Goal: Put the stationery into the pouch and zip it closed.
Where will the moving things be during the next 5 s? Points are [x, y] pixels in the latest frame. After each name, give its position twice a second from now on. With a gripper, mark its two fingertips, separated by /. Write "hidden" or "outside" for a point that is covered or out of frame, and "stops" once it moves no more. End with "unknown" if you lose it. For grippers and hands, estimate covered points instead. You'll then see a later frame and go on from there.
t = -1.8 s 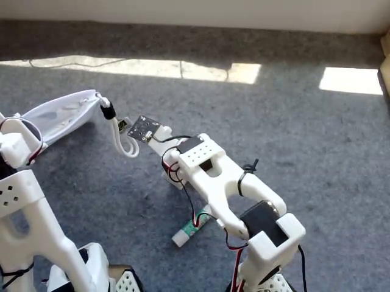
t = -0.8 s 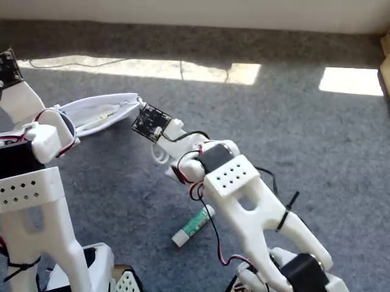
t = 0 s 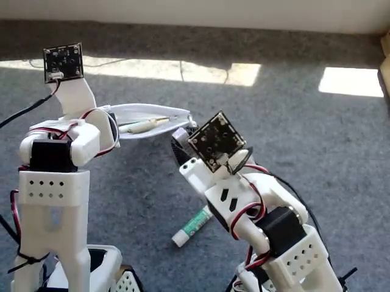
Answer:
translucent white zipper pouch: [144, 122] [146, 122] [146, 123] [146, 124] [145, 124] [144, 124] [134, 123] [116, 120] [112, 120] stops
white eraser: [186, 144] [152, 136] [145, 125] [147, 121] [151, 126] [152, 128] [141, 127] [125, 123] [121, 123] stops
left gripper: [104, 114]/[105, 118] [104, 114]/[105, 118] [104, 114]/[105, 119] [104, 114]/[106, 119] [104, 114]/[106, 119] [103, 114]/[105, 119] [94, 114]/[95, 118] [77, 114]/[79, 118] [73, 114]/[75, 119] stops
right gripper: [171, 139]/[186, 127] [133, 127]/[146, 114] [125, 117]/[137, 105] [128, 113]/[139, 102] [134, 120]/[147, 106] [141, 133]/[157, 113] [149, 147]/[161, 133] [164, 165]/[171, 158] [178, 186]/[189, 180] [185, 203]/[202, 198] [187, 214]/[209, 212]

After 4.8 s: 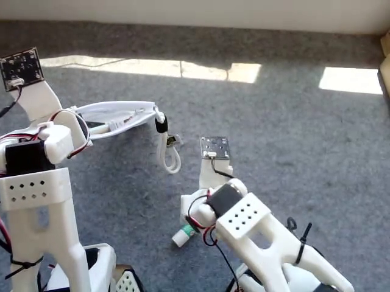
green and white glue stick: [194, 226] [194, 226] [194, 226] [188, 226] [185, 225] [184, 224] [183, 224] [182, 224] [174, 208] [156, 167] [139, 137]
right gripper: [188, 213]/[210, 210] [186, 215]/[208, 215] [184, 218]/[206, 220] [183, 216]/[199, 219] [181, 214]/[195, 218] [181, 214]/[195, 217] [179, 214]/[193, 217] [177, 214]/[191, 216] [167, 200]/[182, 198] [146, 163]/[162, 155] [127, 133]/[145, 123]

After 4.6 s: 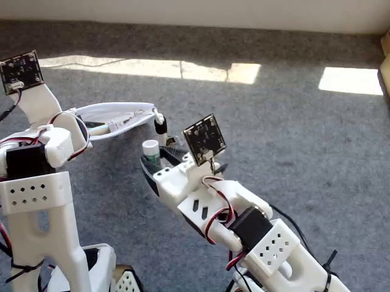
translucent white zipper pouch: [111, 121] [111, 121] [111, 121] [111, 121] [111, 122] [111, 122] [111, 122] [111, 122] [111, 122] [111, 123] [117, 126]
green and white glue stick: [153, 159] [136, 132] [118, 105] [114, 109] [118, 121] [119, 123] [119, 123] [119, 123] [119, 123] [118, 123] [125, 126]
left gripper: [73, 116]/[74, 120] [73, 116]/[74, 120] [73, 116]/[74, 120] [73, 116]/[74, 120] [73, 116]/[74, 120] [73, 116]/[74, 120] [73, 116]/[74, 120] [73, 116]/[74, 120] [73, 116]/[74, 120] [73, 117]/[75, 121] [88, 115]/[90, 119]
right gripper: [141, 156]/[158, 146] [123, 128]/[142, 117] [105, 99]/[126, 88] [101, 101]/[122, 88] [104, 106]/[126, 86] [120, 117]/[143, 96] [150, 137]/[171, 118] [149, 134]/[170, 118] [150, 126]/[171, 111] [150, 122]/[166, 112] [157, 133]/[169, 126]

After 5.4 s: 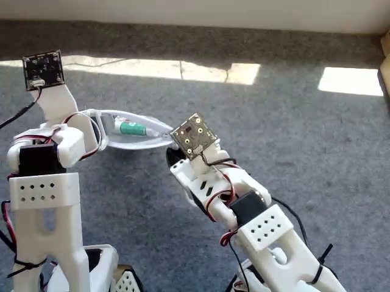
translucent white zipper pouch: [127, 130] [146, 128] [172, 127] [195, 123] [226, 124] [239, 136] [243, 135] [247, 132] [249, 132] [251, 131] [252, 131]
green and white glue stick: [135, 129] [152, 130] [184, 134] [195, 134] hidden [224, 135] [227, 136] [232, 134] [234, 134] stops
left gripper: [108, 113]/[110, 117] [135, 113]/[137, 117] [172, 117]/[174, 121] [193, 104]/[201, 112] [208, 103]/[234, 122] [182, 99]/[225, 118] [169, 112]/[205, 139] [192, 137]/[211, 179] [201, 135]/[219, 175] [210, 132]/[227, 171] [218, 133]/[234, 169]
right gripper: [168, 148]/[179, 141] [180, 161]/[191, 154] [189, 170]/[201, 162] [192, 172]/[205, 163] [194, 180]/[207, 169] [200, 176]/[214, 165] [218, 164]/[233, 155] [226, 159]/[241, 150] [228, 159]/[244, 151] [230, 158]/[247, 152] [232, 158]/[249, 152]

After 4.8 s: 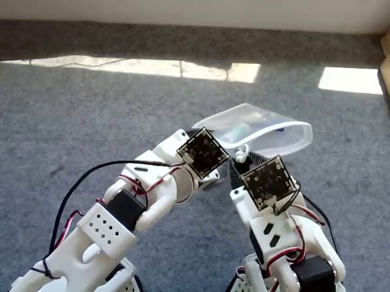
translucent white zipper pouch: [252, 131] [252, 131] [252, 130] [250, 126] [245, 125] [237, 128] [230, 131] [232, 132] [236, 131] [221, 133] [202, 135]
green and white glue stick: [236, 133] [236, 134] [236, 134] [235, 131] [232, 131] [225, 135] [218, 139] [225, 142] [236, 146] hidden hidden
left gripper: [214, 131]/[232, 169] [222, 135]/[237, 170] [230, 139]/[241, 169] [233, 140]/[240, 158] [232, 141]/[236, 151] [226, 144]/[229, 153] [220, 146]/[223, 155] [214, 146]/[216, 152] [207, 144]/[210, 149] [199, 147]/[206, 154] [190, 150]/[204, 162]
right gripper: [232, 158]/[249, 152] [232, 158]/[249, 152] [232, 158]/[249, 152] [241, 148]/[258, 142] [249, 138]/[267, 132] [254, 131]/[271, 126] [259, 124]/[276, 119] [262, 122]/[279, 117] [265, 122]/[282, 117] [247, 131]/[263, 124] [225, 144]/[239, 132]

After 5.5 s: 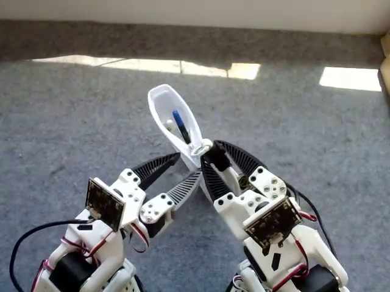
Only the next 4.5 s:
translucent white zipper pouch: [183, 137] [190, 128] [203, 142] [206, 147] [207, 147] [208, 145] [208, 145] [207, 146] [204, 147] [201, 147]
left gripper: [180, 153]/[201, 170] [171, 148]/[180, 154] [158, 158]/[183, 174] [164, 159]/[192, 179] [175, 157]/[200, 179] [178, 168]/[203, 193] [187, 168]/[209, 194] [192, 161]/[208, 184] [189, 161]/[201, 178] [186, 161]/[194, 172]
right gripper: [202, 156]/[215, 141] [205, 153]/[217, 142] [203, 159]/[215, 149] [200, 162]/[213, 151] [198, 163]/[211, 153] [197, 163]/[210, 153] [197, 164]/[209, 153] [202, 157]/[214, 147] [210, 146]/[223, 138] [218, 135]/[232, 128]

